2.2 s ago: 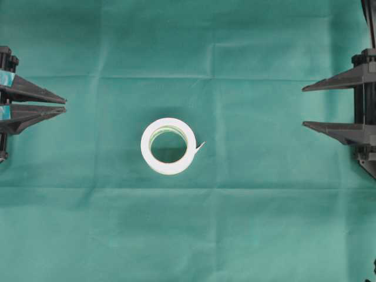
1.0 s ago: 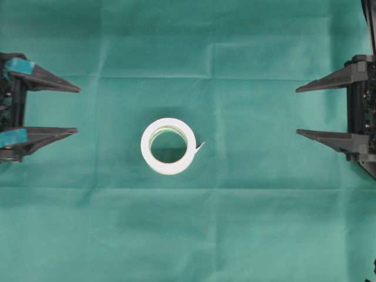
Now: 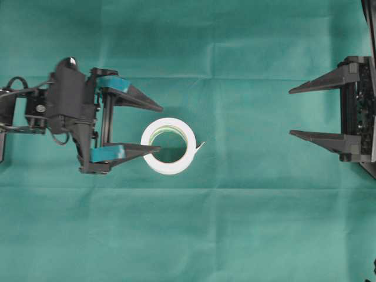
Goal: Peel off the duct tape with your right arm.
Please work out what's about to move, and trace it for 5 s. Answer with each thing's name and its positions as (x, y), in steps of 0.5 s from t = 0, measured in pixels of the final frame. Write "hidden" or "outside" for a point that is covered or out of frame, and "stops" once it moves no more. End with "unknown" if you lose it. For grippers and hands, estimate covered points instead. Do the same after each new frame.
white duct tape roll: (168, 146) (168, 146) (168, 146) (168, 146) (168, 146) (167, 145) (164, 144) (161, 142) (159, 138) stops
robot's left gripper: (149, 128) (155, 150) (159, 158) (166, 163) (167, 166) (166, 166) (163, 168) (160, 169) (157, 167) stops
robot's right gripper: (304, 111) (304, 111) (305, 111) (306, 112) (306, 112) (306, 112) (306, 112) (306, 113) (303, 115) (264, 121) (222, 135)

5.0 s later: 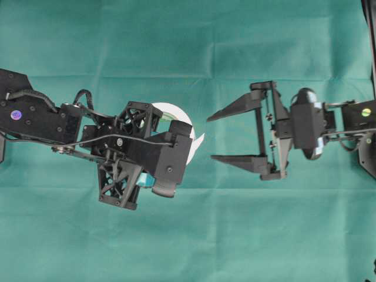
robot's left gripper: (158, 167) (158, 167) (158, 166) (158, 166) (158, 166) (158, 166) (157, 166) (157, 164) (155, 161) (153, 159) (152, 158)
robot's right gripper: (222, 134) (211, 143) (211, 149) (210, 149) (209, 149) (209, 149) (209, 151) (205, 155) (203, 161) (204, 164) (202, 168)

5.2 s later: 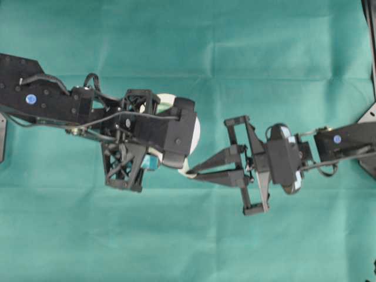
white duct tape roll: (164, 129) (163, 130) (159, 118) (158, 118) (157, 119) (156, 122) (155, 124) (151, 121) (147, 118) (150, 121) (157, 127)
robot's left gripper: (154, 149) (153, 148) (153, 136) (150, 136) (149, 136) (146, 142) (146, 145) (146, 147) (144, 146) (145, 146) (154, 152)
robot's right gripper: (202, 177) (199, 178) (192, 188) (191, 188) (191, 188) (192, 191) (192, 194) (193, 196) (198, 209) (214, 205) (220, 203)

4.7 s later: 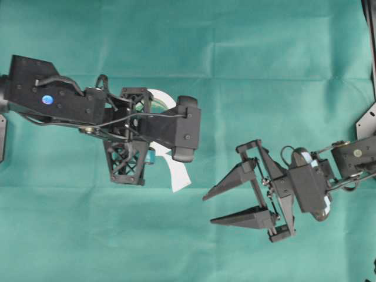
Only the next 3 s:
white duct tape roll: (152, 121) (160, 131) (159, 136) (159, 136) (160, 141) stops
robot's left gripper: (149, 148) (159, 155) (157, 158) (156, 158) (156, 158) (148, 155) (137, 151)

